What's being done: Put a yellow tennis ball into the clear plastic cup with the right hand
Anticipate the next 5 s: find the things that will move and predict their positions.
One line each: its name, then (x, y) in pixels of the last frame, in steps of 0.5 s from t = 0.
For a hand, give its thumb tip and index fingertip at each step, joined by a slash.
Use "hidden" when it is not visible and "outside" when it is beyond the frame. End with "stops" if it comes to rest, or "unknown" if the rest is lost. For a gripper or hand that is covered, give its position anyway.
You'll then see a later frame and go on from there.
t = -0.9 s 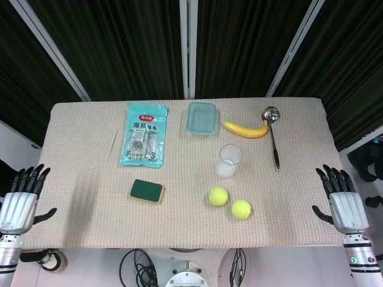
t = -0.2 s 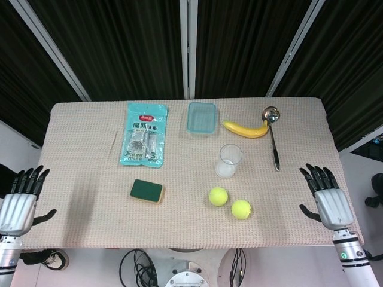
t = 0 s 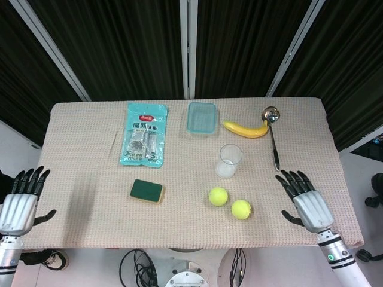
yellow tennis ball: (241, 209) (241, 209) (241, 209) (244, 199) (247, 173) (238, 156) (228, 163) hidden (227, 167) stops
left robot hand: (56, 210)/(50, 170) (55, 212)/(47, 172) (52, 213)/(44, 172) (50, 214)/(42, 173) (49, 214)/(40, 174) (49, 215)/(40, 175) (48, 215)/(40, 175) (48, 215)/(39, 175) (47, 217)/(38, 177) stops
right robot hand: (282, 211)/(276, 176) (251, 223)/(236, 193) (247, 221)/(232, 197) (249, 211)/(237, 188) (251, 184)/(241, 161) (242, 167)/(233, 144) (235, 167)/(224, 136) (223, 183)/(205, 156) (222, 206)/(199, 184) (219, 206)/(201, 189) (219, 204)/(206, 188)

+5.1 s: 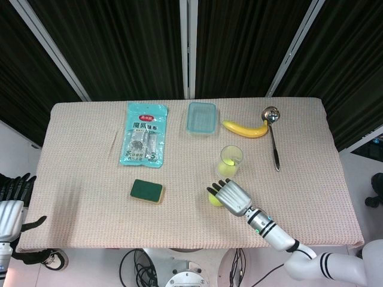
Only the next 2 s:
yellow tennis ball: (218, 197) (211, 190) (231, 160) stops
right robot hand: (220, 203)/(207, 188) (217, 197)/(202, 181) (235, 170)/(226, 149) (237, 167)/(228, 134) (261, 176)/(256, 141)

